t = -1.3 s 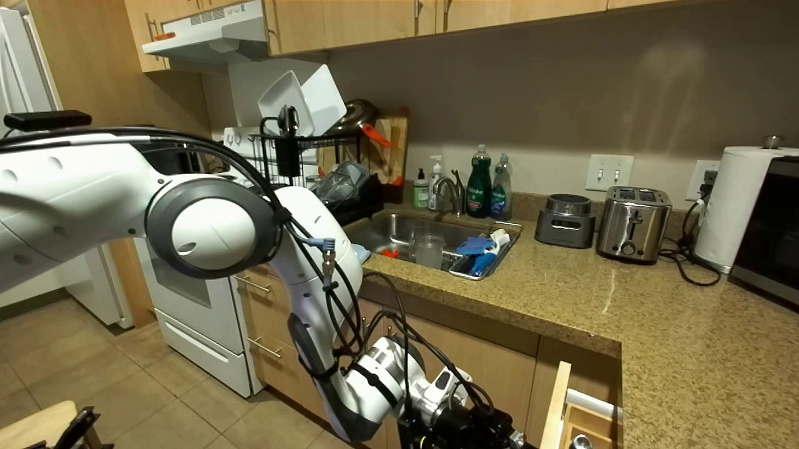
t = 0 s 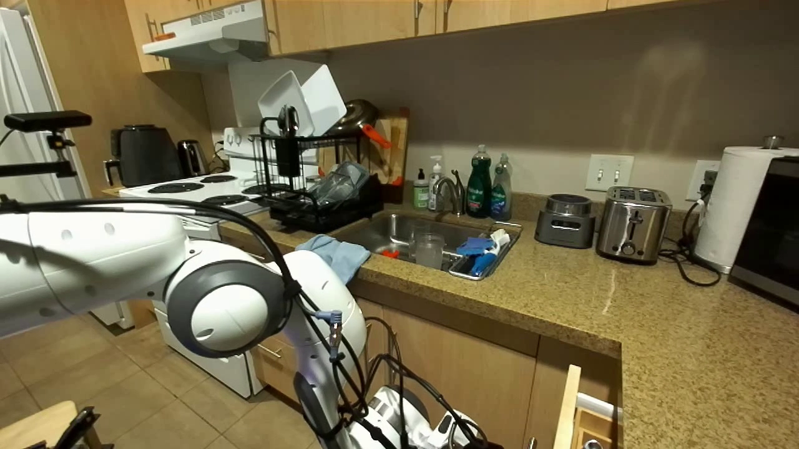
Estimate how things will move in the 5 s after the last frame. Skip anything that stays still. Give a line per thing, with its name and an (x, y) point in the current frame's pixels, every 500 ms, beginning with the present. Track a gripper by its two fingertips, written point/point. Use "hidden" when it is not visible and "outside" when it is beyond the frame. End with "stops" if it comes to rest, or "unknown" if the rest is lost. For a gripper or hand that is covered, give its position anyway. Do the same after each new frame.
light wooden drawer: (588, 420) (599, 423) (607, 424) (612, 425) (617, 427) stops

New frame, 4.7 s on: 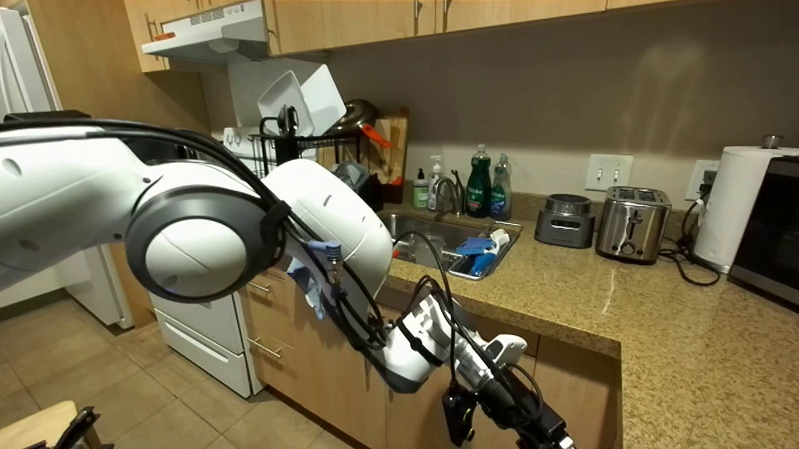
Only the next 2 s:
gripper: outside outside (561, 442)/(523, 430) (531, 414)/(485, 403) (513, 411)/(464, 403)

